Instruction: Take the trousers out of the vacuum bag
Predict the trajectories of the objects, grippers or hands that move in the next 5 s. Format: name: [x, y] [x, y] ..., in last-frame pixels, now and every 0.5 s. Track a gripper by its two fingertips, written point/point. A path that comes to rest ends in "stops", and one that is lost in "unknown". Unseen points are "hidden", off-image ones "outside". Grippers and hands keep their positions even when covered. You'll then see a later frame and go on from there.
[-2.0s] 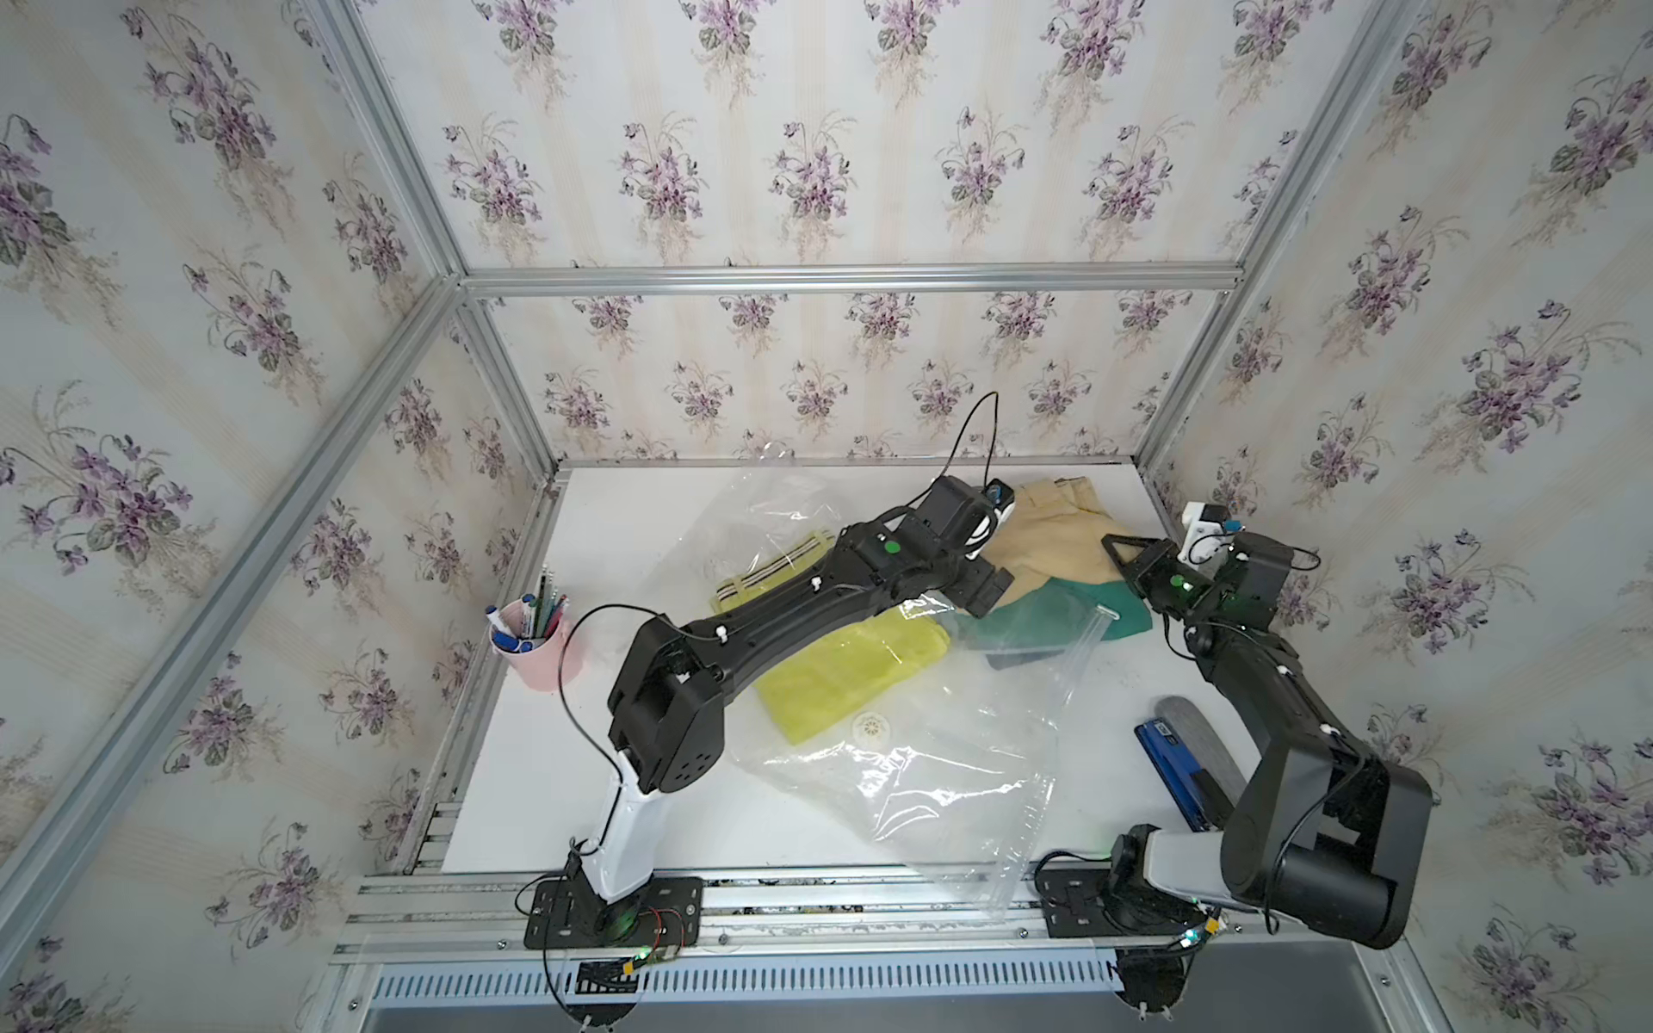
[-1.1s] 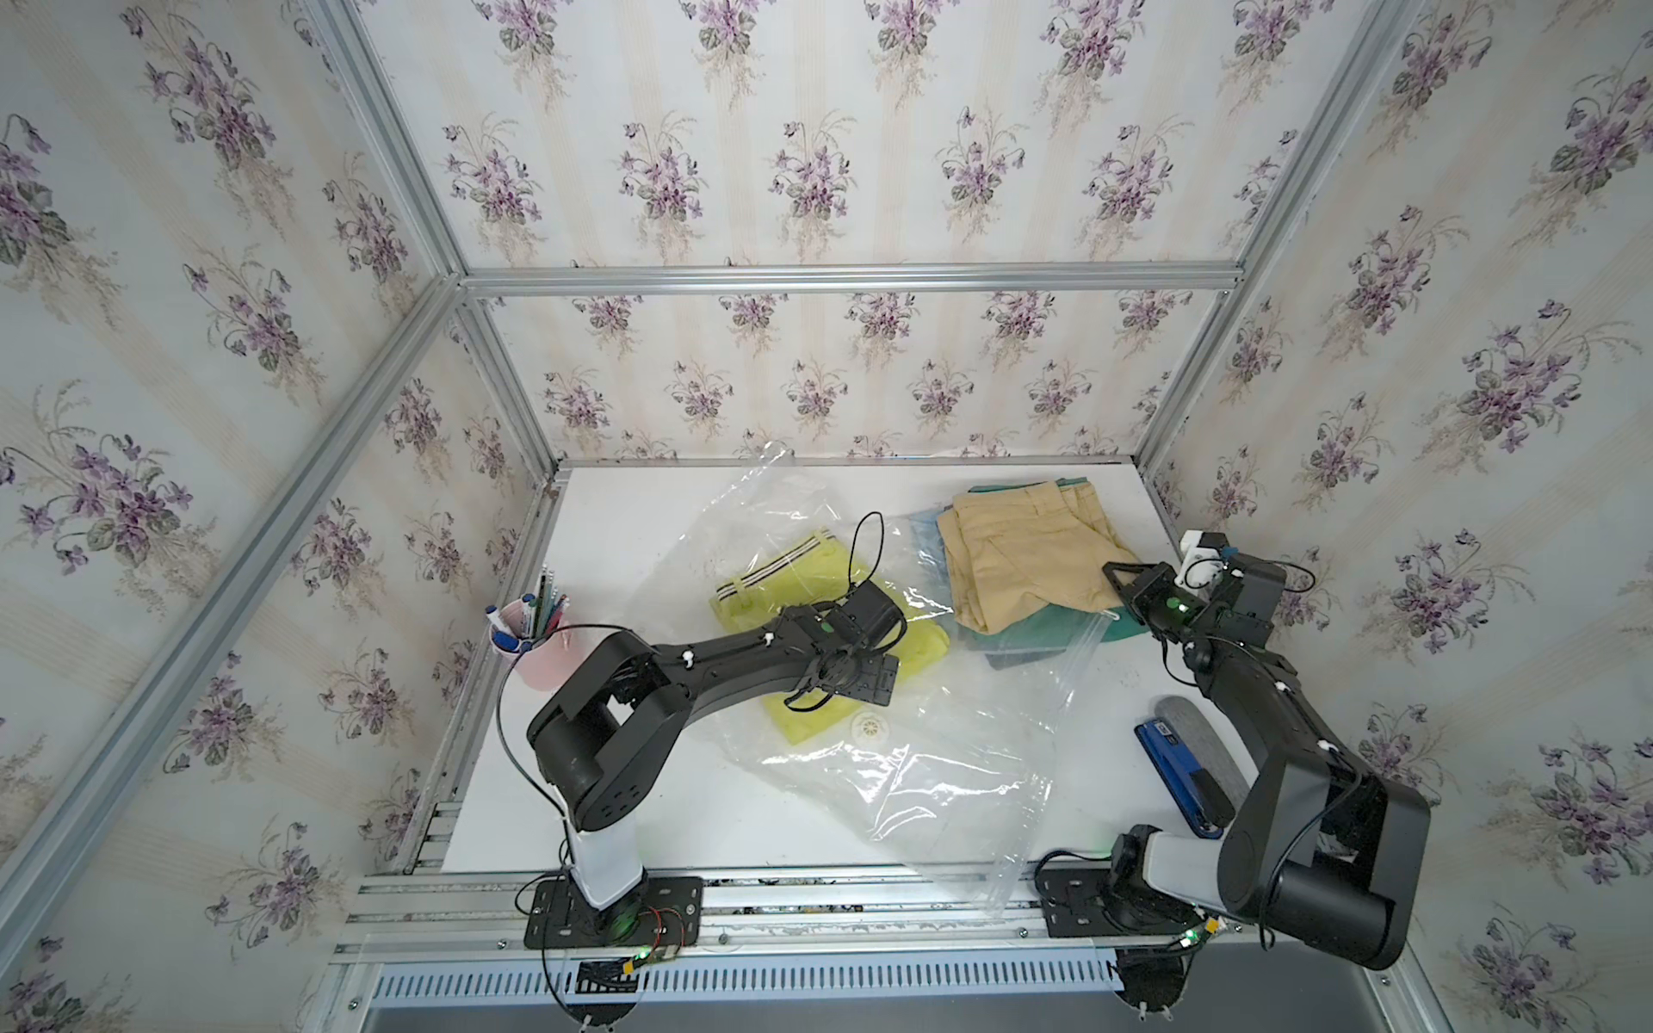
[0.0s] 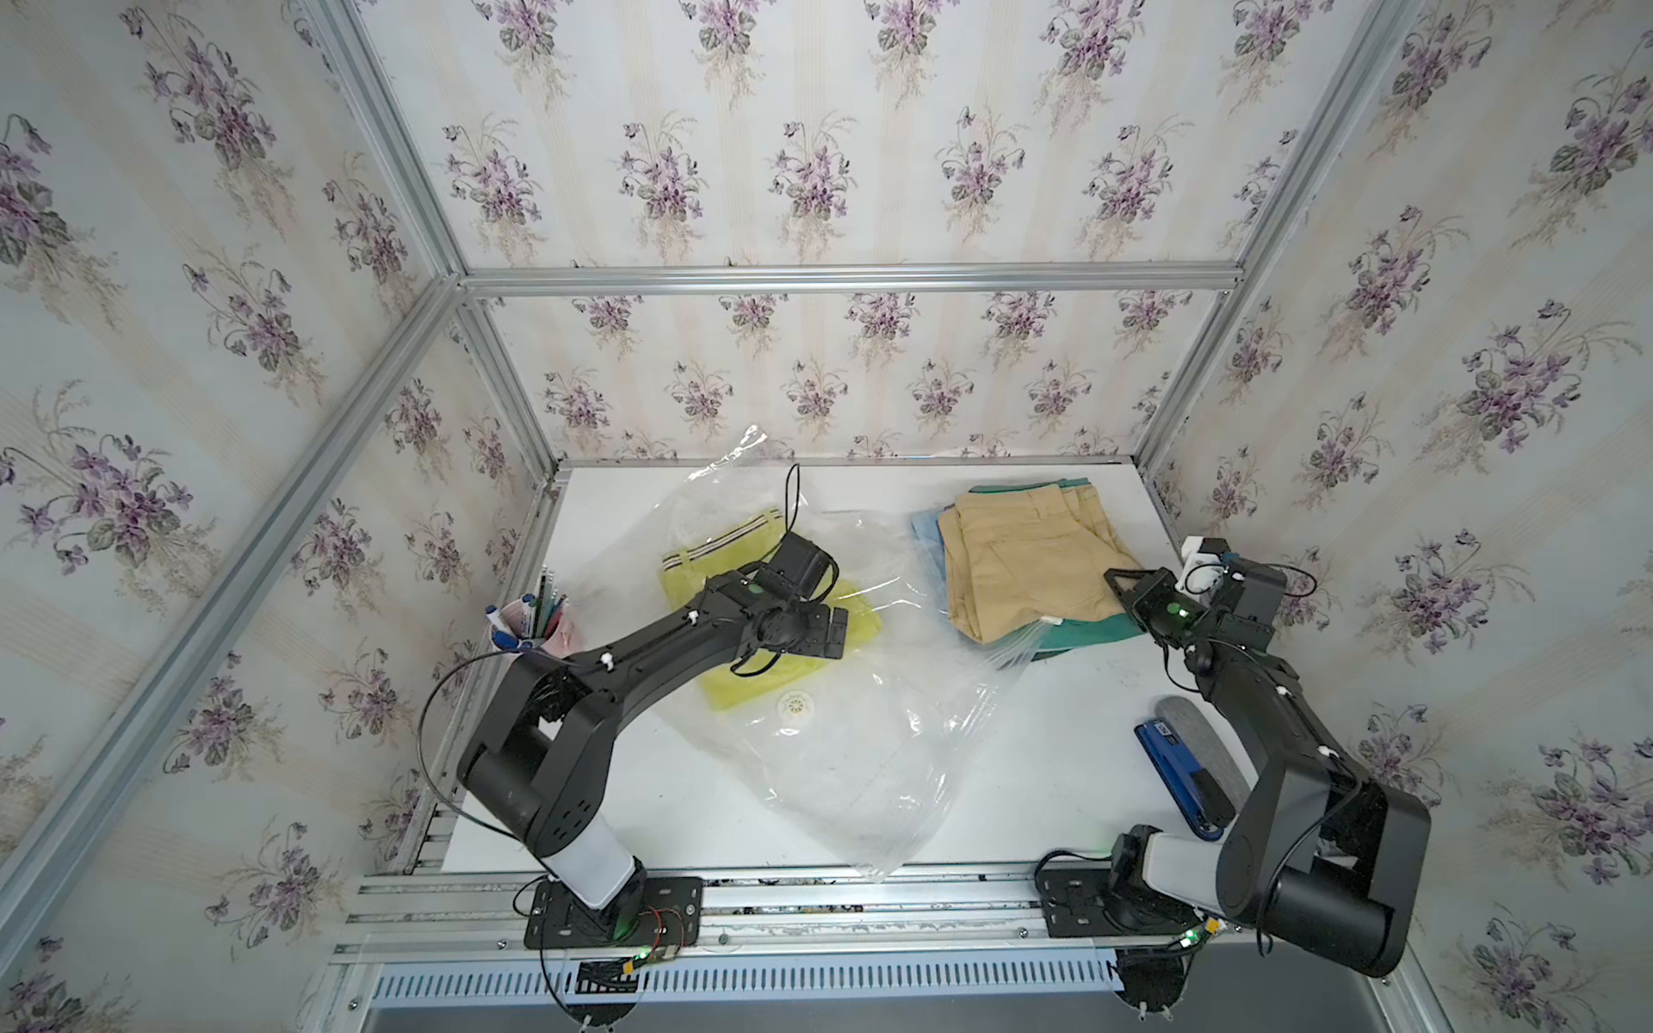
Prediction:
robot's left gripper: [775, 630]/[837, 638] [875, 572]/[931, 572] [929, 531]/[979, 521] [961, 536]/[986, 528] [978, 518]/[983, 516] [969, 521]/[976, 519] [954, 509]/[1005, 499] [1032, 593]/[1069, 598] [1029, 626]/[1066, 629] [1005, 598]/[1054, 602] [1013, 556]/[1063, 557]
robot's right gripper: [1110, 574]/[1112, 578] [1109, 575]/[1112, 579] [1109, 576]/[1112, 580] [1108, 576]/[1111, 580] [1110, 573]/[1113, 577] [1115, 567]/[1118, 571] [1142, 549]/[1167, 576] [1140, 543]/[1148, 550] [1106, 562]/[1107, 563] [1115, 567]/[1117, 570] [1091, 502]/[1097, 507]

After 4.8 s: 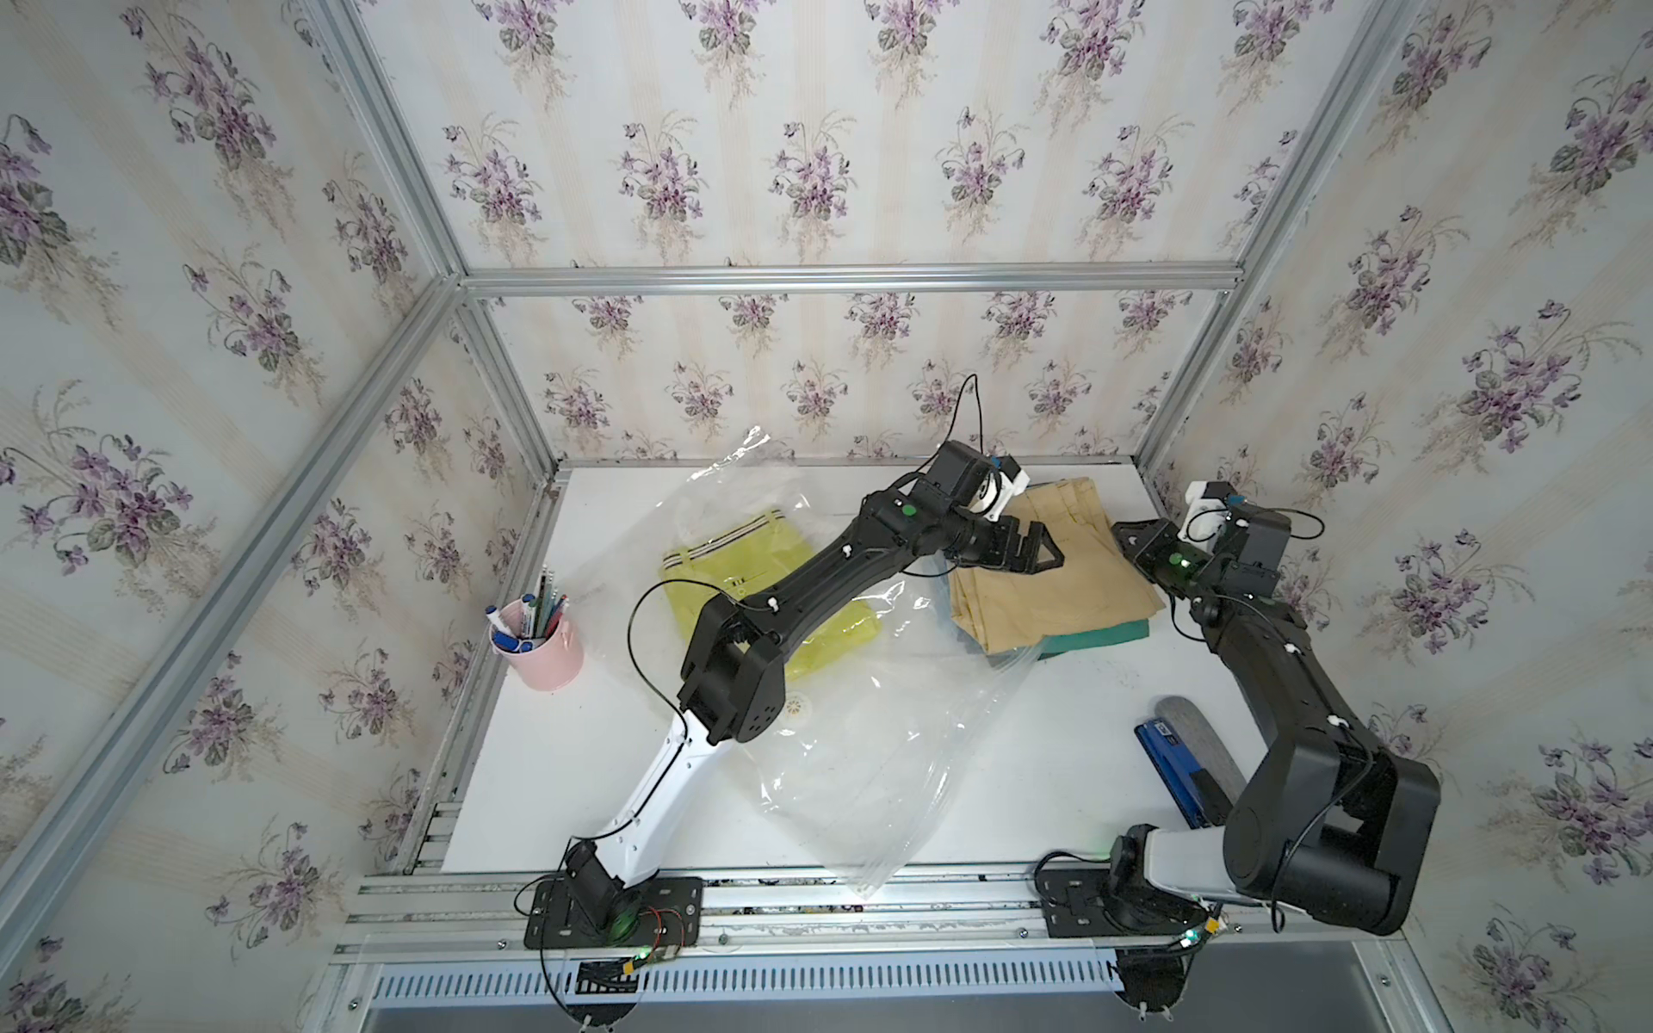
clear plastic vacuum bag: [808, 656] [808, 656] [808, 656] [808, 656] [808, 656] [808, 656] [802, 655] [788, 655] [766, 662] [743, 670] [740, 671]
robot's left gripper: [1011, 557]/[1063, 561] [1016, 558]/[1063, 559] [1010, 551]/[1054, 551] [986, 537]/[1038, 542] [864, 598]/[923, 617] [759, 636]/[821, 638] [729, 643]/[788, 633] [715, 639]/[772, 624] [712, 632]/[769, 616] [715, 603]/[773, 588] [743, 591]/[803, 584]
robot's right gripper: [1113, 526]/[1119, 532] [1071, 495]/[1076, 498] [1057, 508]/[1060, 511] [1074, 502]/[1087, 511] [1022, 551]/[1046, 562] [998, 645]/[1026, 658] [973, 671]/[985, 678] [926, 695]/[928, 695] [853, 724]/[855, 723] [811, 725]/[813, 724] [842, 711]/[844, 711]

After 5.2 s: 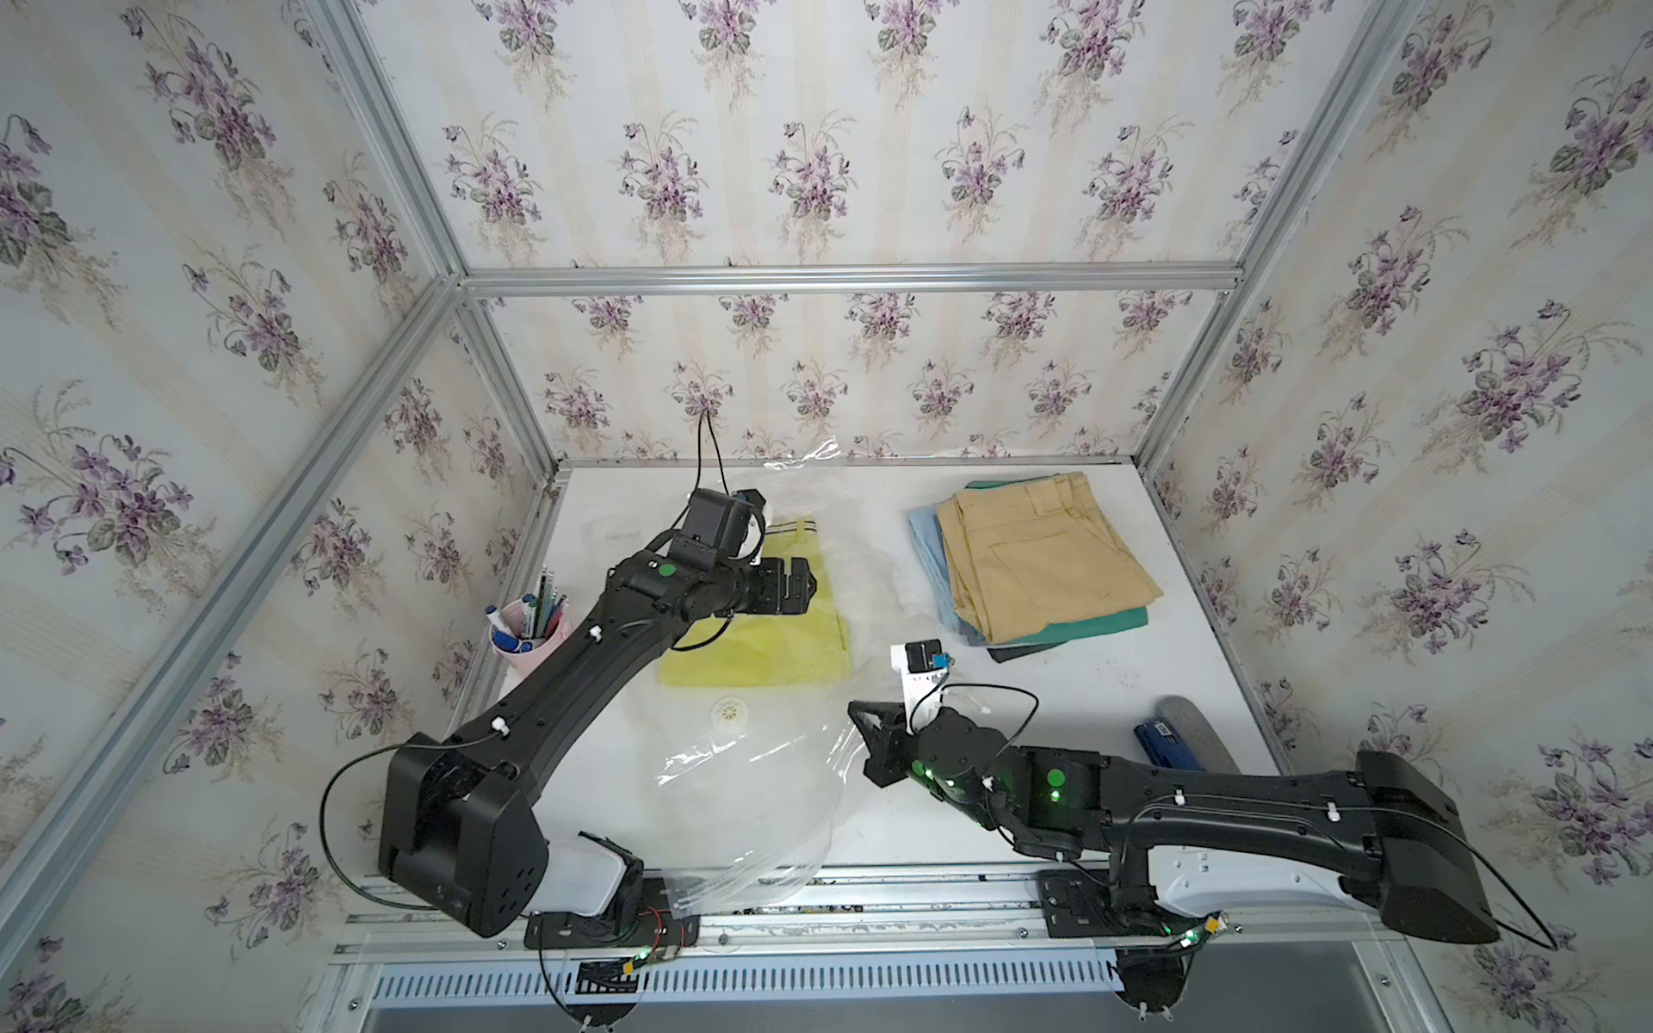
clear plastic vacuum bag: [741, 671] [744, 671] [752, 667] [758, 664] [759, 664] [759, 664] [759, 664] [759, 664] [762, 658] [767, 651] [772, 646]
robot's left gripper: [753, 587]/[814, 586] [769, 596]/[830, 605] [791, 626]/[852, 652] [821, 691]/[875, 748] [837, 709]/[898, 761] [860, 702]/[926, 743] [871, 701]/[906, 720] [885, 702]/[889, 704] [882, 678]/[884, 679] [888, 639]/[890, 641] [902, 610]/[904, 611]
robot's right gripper: [851, 706]/[853, 705] [856, 691]/[858, 691] [868, 676]/[912, 666] [912, 673]/[959, 665] [920, 671]/[967, 664] [923, 670]/[969, 665] [927, 668]/[971, 663] [925, 671]/[966, 666] [933, 692]/[959, 687] [875, 718]/[890, 715] [859, 706]/[874, 706]

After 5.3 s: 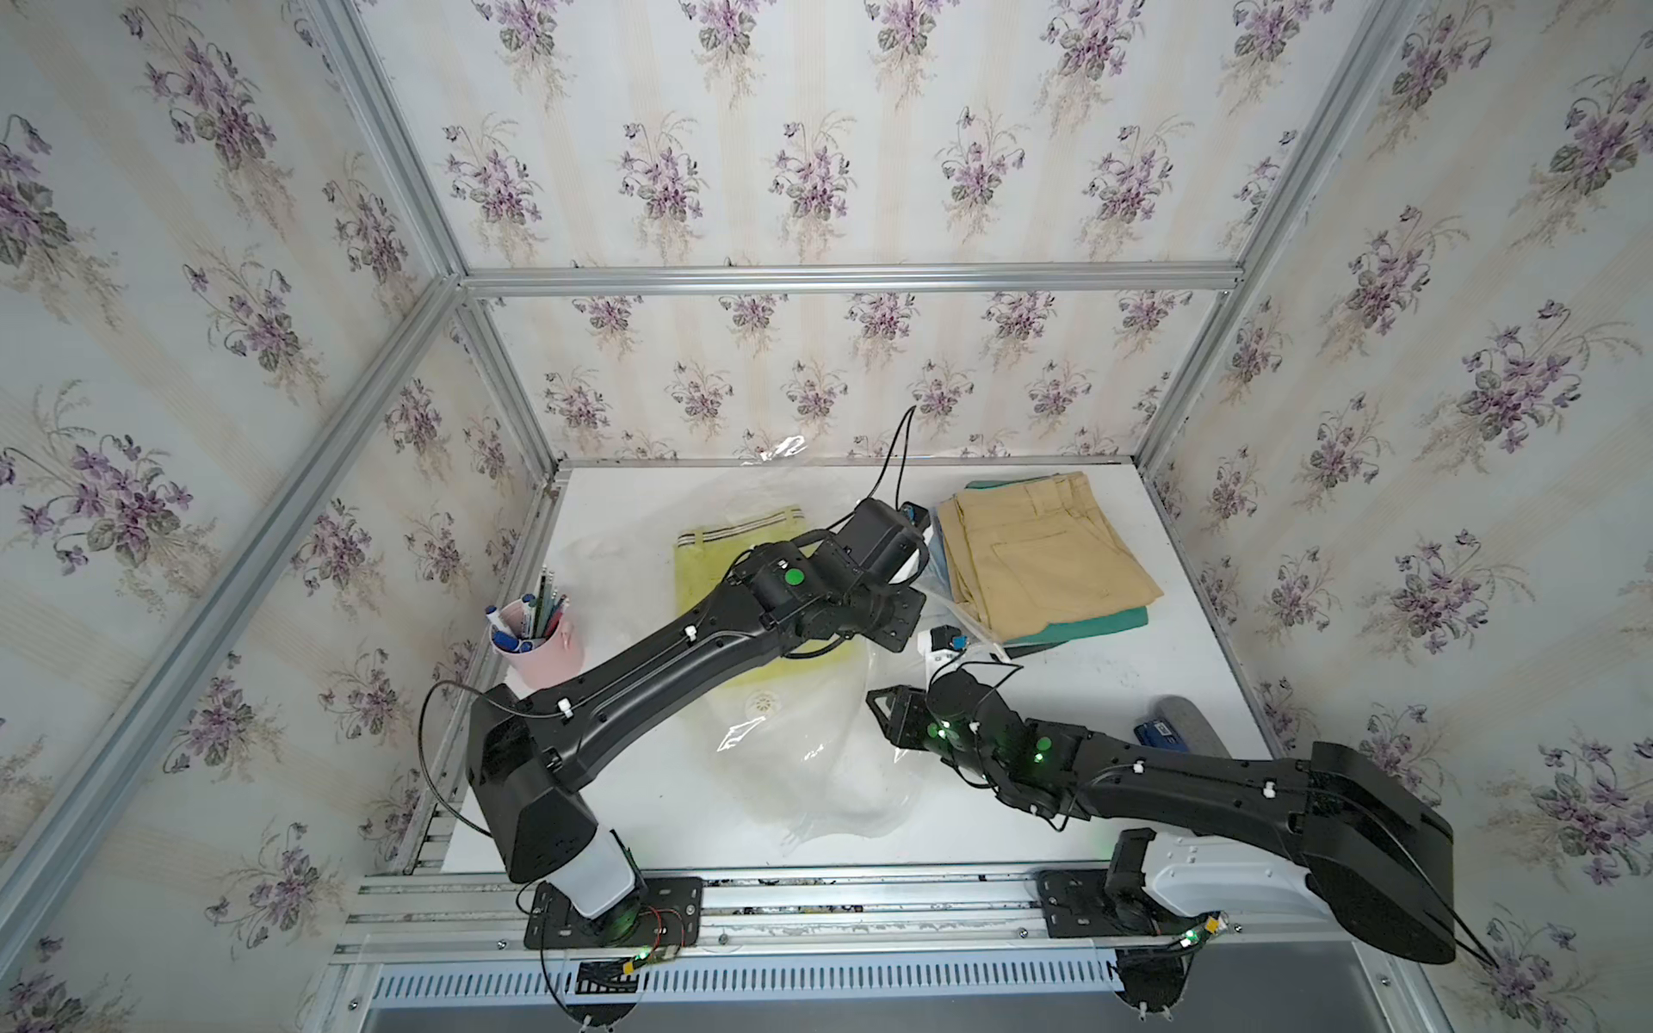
yellow folded trousers: [765, 599] [765, 599] [765, 599] [765, 599] [765, 599] [765, 599] [760, 597] [771, 616] [806, 649] [825, 668] [824, 669]
robot's left gripper: [903, 609]/[907, 611] [904, 604]/[909, 607] [919, 577]/[926, 580] [919, 564]/[927, 568] [919, 567]/[926, 571] [917, 570]/[924, 574] [911, 569]/[917, 573] [881, 564]/[888, 567] [882, 569]/[889, 572] [890, 584]/[897, 588] [896, 592]/[904, 596]
robot's right gripper: [869, 696]/[887, 699] [886, 677]/[902, 683] [891, 676]/[906, 681] [834, 687]/[848, 692] [840, 659]/[861, 672] [846, 644]/[867, 661] [838, 626]/[851, 637] [855, 624]/[856, 625] [883, 658]/[885, 659] [901, 692]/[919, 702] [895, 690]/[917, 704]

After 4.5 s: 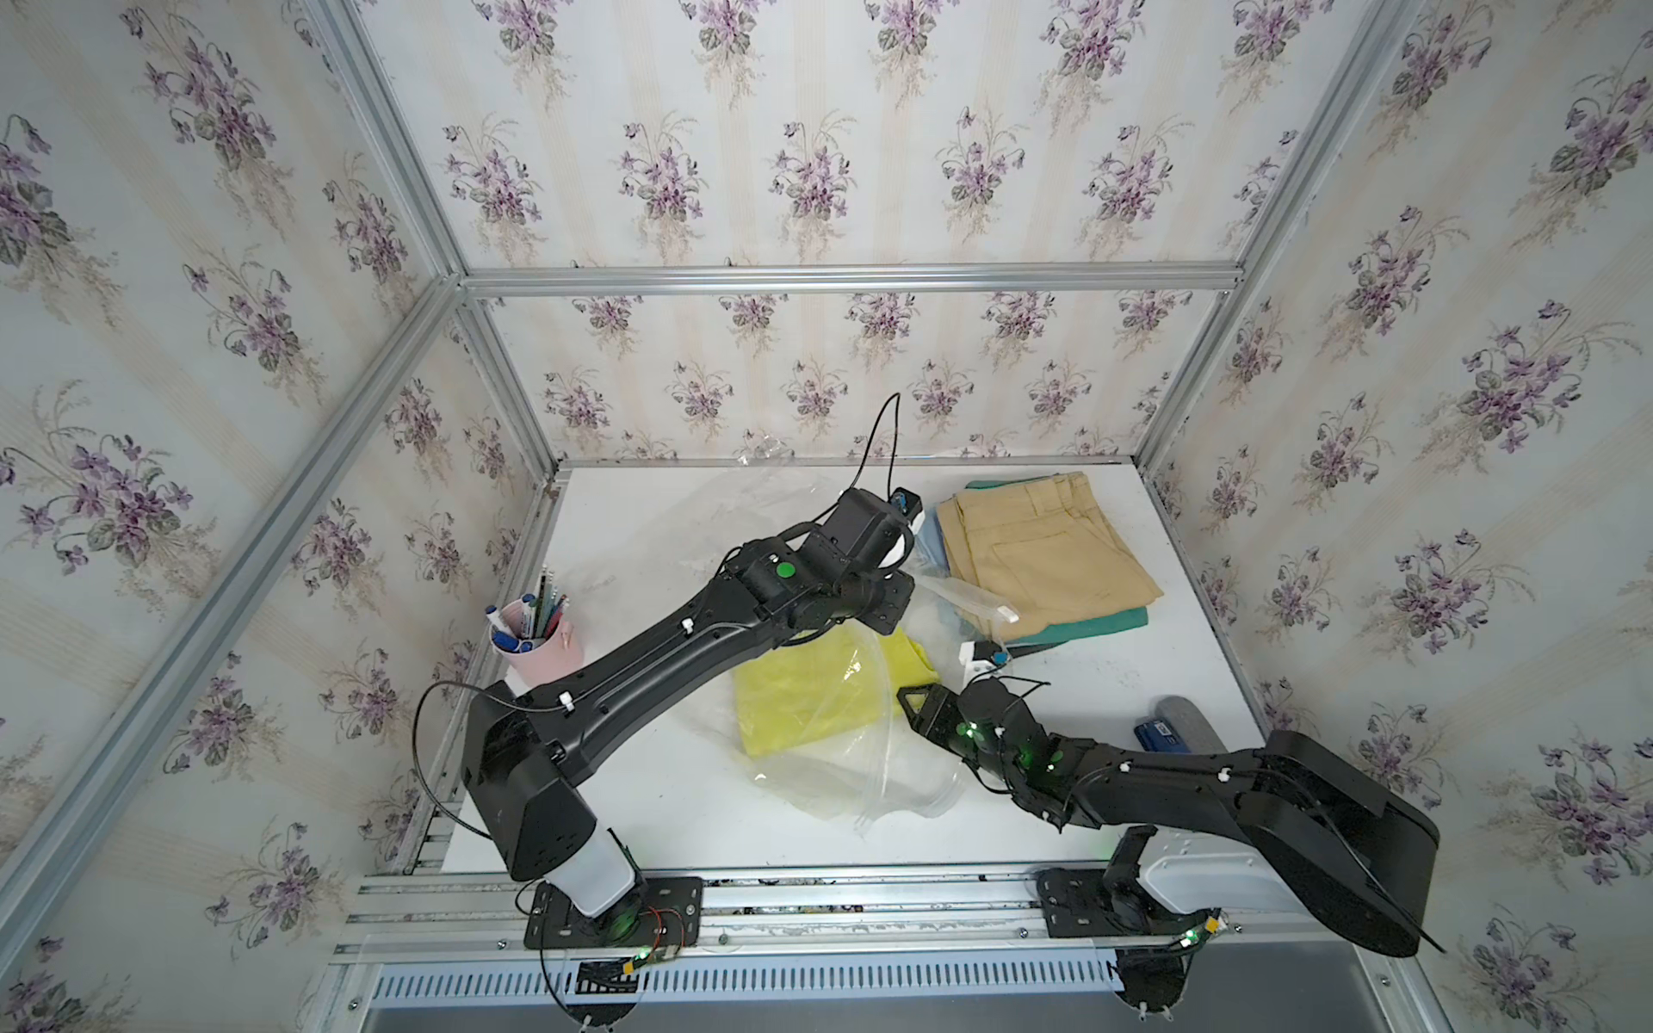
yellow folded trousers: [826, 669] [823, 669] [824, 672] [831, 679] [839, 687] [850, 694] [857, 695] [860, 695] [860, 695] [854, 680] [859, 679]
robot's left gripper: [890, 585]/[898, 589] [897, 592]/[904, 597] [896, 606]/[905, 612] [880, 611]/[892, 618] [874, 614]/[888, 622] [851, 595]/[917, 631] [755, 626]/[825, 632] [717, 665]/[782, 653] [698, 679]/[758, 655] [700, 658]/[754, 629] [690, 619]/[740, 588]
robot's right gripper: [901, 692]/[920, 704] [894, 689]/[915, 703] [886, 669]/[891, 672] [883, 656]/[886, 657] [898, 665]/[900, 666] [919, 688]/[922, 689] [929, 693]/[931, 694] [934, 699]/[936, 700] [934, 701]/[936, 702] [927, 690]/[930, 691] [917, 671]/[920, 672]

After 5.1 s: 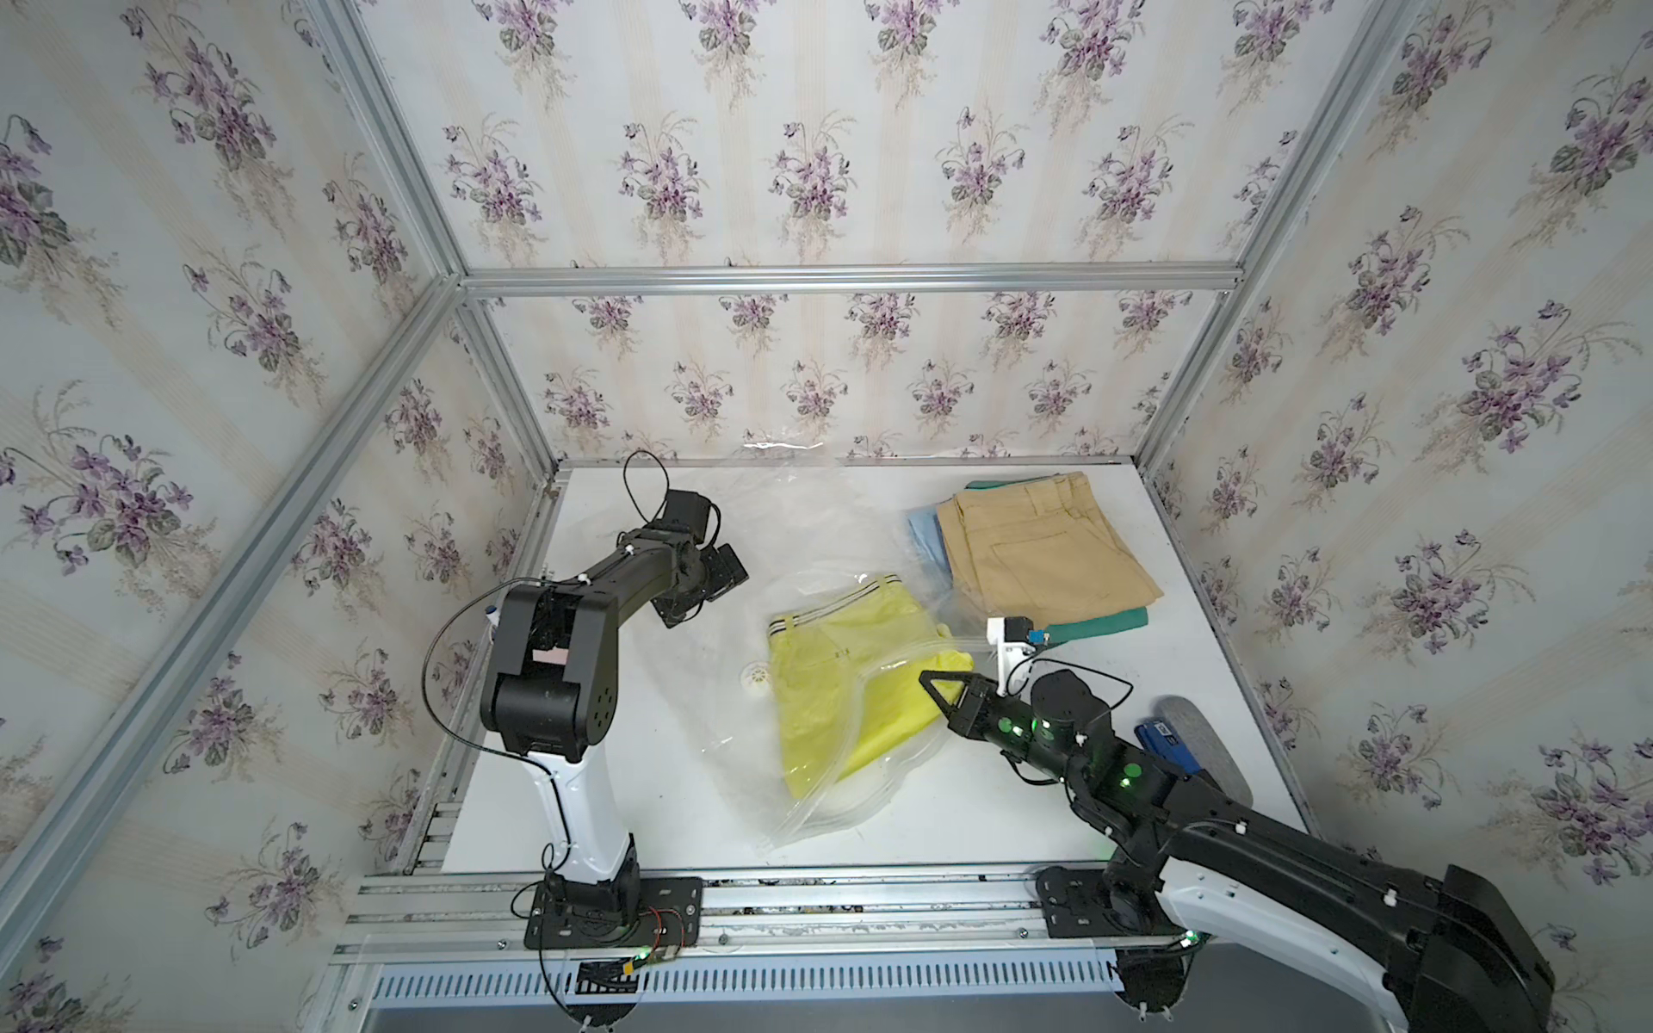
yellow folded trousers: [860, 679] [882, 718] [900, 739] [905, 743] [907, 744] [907, 738] [907, 738] [905, 738] [900, 731] [895, 717] [896, 708]
clear plastic vacuum bag: [785, 638] [782, 644] [780, 646] [780, 646] [780, 646] [782, 635] [774, 614] [764, 596] stops
robot's left gripper: [687, 611]/[737, 580] [693, 592]/[743, 562] [746, 578]/[806, 565] [703, 691]/[770, 677] [736, 702]/[774, 695] [752, 694]/[774, 690] [735, 658]/[755, 653] [730, 608]/[773, 598] [792, 644]/[856, 678] [856, 732]/[915, 794] [838, 761]/[894, 815]
robot's right gripper: [923, 677]/[925, 678] [953, 714]/[956, 714] [985, 735]/[988, 735] [994, 739]/[997, 740] [992, 735]/[995, 736] [994, 735]/[996, 736] [991, 736]/[994, 737] [989, 740]/[991, 741] [981, 725]/[984, 726] [962, 699]/[965, 700] [964, 692]/[966, 693]

